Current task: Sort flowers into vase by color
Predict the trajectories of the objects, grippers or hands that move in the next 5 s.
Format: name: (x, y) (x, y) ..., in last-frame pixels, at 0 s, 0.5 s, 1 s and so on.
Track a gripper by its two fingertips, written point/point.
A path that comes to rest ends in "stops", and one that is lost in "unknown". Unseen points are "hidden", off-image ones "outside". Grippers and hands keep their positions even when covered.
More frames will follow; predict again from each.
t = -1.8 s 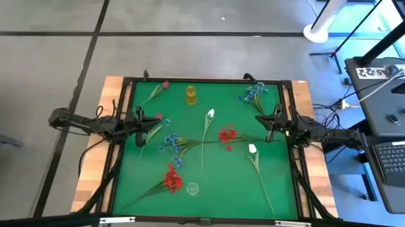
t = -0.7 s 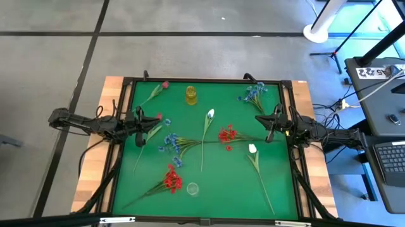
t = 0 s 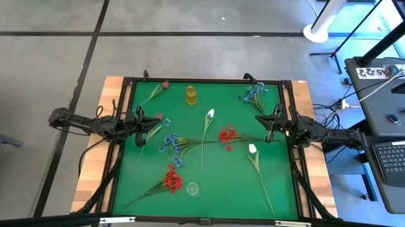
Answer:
robot's left gripper: (159, 120)/(160, 122) (160, 120)/(160, 122) (159, 120)/(160, 122) (159, 120)/(159, 121) (159, 120)/(159, 121) (155, 115)/(155, 116) (159, 114)/(159, 115) (159, 96)/(160, 97) (163, 89)/(165, 89) (154, 91)/(160, 93) (146, 96)/(152, 99)

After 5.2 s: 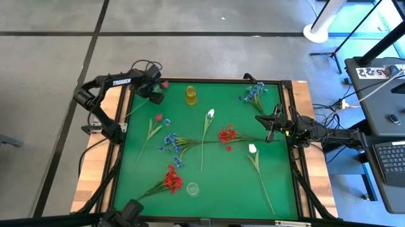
pink tulip: (150, 97) (156, 91) (161, 84) (167, 78) (187, 67) (196, 60) (189, 59) (185, 58) stops
robot's left gripper: (146, 97)/(152, 101) (148, 97)/(152, 100) (151, 98)/(151, 98) (169, 77)/(169, 78) (196, 66)/(196, 66) (195, 65)/(195, 65) (192, 64)/(192, 64) (188, 64)/(188, 64) stops

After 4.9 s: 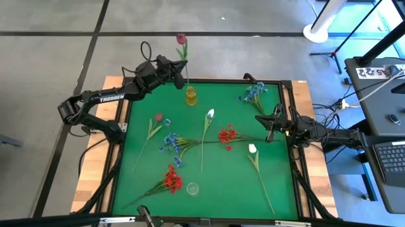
pink tulip: (185, 58) (187, 60) (192, 68) (191, 72) stops
pink tulip: (147, 139) (147, 139) (147, 139) (147, 139) (147, 139) (147, 139) (147, 139) (147, 139) (147, 136) (166, 109) (178, 81)
robot's left gripper: (187, 62)/(187, 62) (188, 63)/(189, 63) (195, 71)/(195, 72) (190, 76)/(193, 80) (172, 84)/(179, 90) (149, 127)/(156, 132) (142, 137)/(150, 142) (143, 139)/(150, 142) (147, 136)/(147, 136) (164, 113)/(164, 113) (187, 89)/(187, 89)

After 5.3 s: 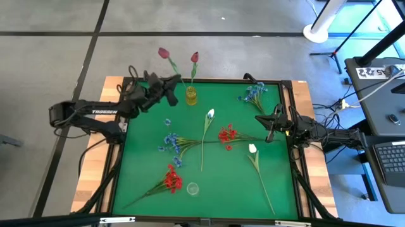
pink tulip: (174, 69) (171, 64) (179, 64) (185, 67) (187, 74) stops
robot's left gripper: (180, 75)/(180, 75) (176, 67)/(176, 67) (184, 64)/(184, 64) (189, 70)/(189, 70) (190, 78)/(194, 83) (177, 86)/(183, 93) (175, 118)/(178, 126) (180, 115)/(184, 124) (189, 113)/(192, 122) (184, 112)/(186, 121) (185, 119)/(186, 127)
robot's right gripper: (255, 118)/(256, 117) (255, 118)/(256, 117) (255, 118)/(256, 117) (255, 118)/(256, 117) (255, 118)/(256, 117) (255, 118)/(256, 117) (255, 118)/(256, 117) (255, 118)/(256, 117) (258, 113)/(259, 113) (261, 100)/(261, 100) (264, 104)/(265, 103)

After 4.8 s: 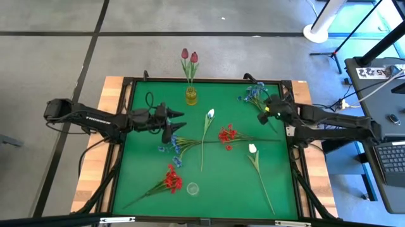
blue flower bunch: (258, 103) (258, 103) (258, 103) (252, 94) (247, 84) (237, 86) (226, 96) (216, 106) (213, 107) (206, 105) (192, 112)
robot's left gripper: (185, 116)/(186, 124) (185, 121)/(186, 130) (179, 124)/(180, 132) (179, 123)/(180, 131) (182, 118)/(184, 126) (191, 110)/(192, 119) (207, 114)/(208, 123) (215, 111)/(216, 120) (215, 110)/(216, 114) (215, 113)/(215, 113) (192, 121)/(192, 122)
robot's right gripper: (265, 102)/(265, 102) (262, 106)/(263, 106) (256, 109)/(263, 106) (258, 107)/(259, 106) (249, 90)/(249, 89) (236, 94)/(236, 94) (223, 111)/(223, 111) (216, 120)/(216, 120) (216, 119)/(216, 119) (216, 123)/(216, 115) (232, 123)/(231, 109)

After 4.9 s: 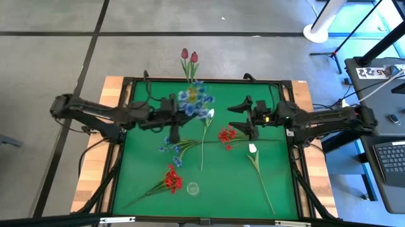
blue flower bunch: (196, 105) (177, 142) (185, 166) (192, 166) (193, 176) (197, 176) stops
red flower bunch: (242, 137) (242, 137) (242, 137) (242, 137) (242, 137) (242, 137) (242, 137) (242, 137) (242, 137) (243, 135) (239, 128)
robot's left gripper: (197, 115)/(197, 115) (178, 152)/(178, 152) (185, 173)/(185, 173) (190, 170)/(189, 174) (186, 164)/(184, 175) (173, 142)/(175, 152) (176, 135)/(180, 143) (182, 139)/(184, 147) (185, 149)/(185, 158) stops
robot's right gripper: (229, 123)/(228, 110) (232, 121)/(234, 108) (232, 120)/(234, 107) (232, 120)/(234, 108) (232, 120)/(234, 108) (231, 121)/(234, 109) (223, 130)/(228, 119) (240, 136)/(244, 125) (244, 139)/(249, 128) (244, 138)/(247, 131) (240, 131)/(241, 130)

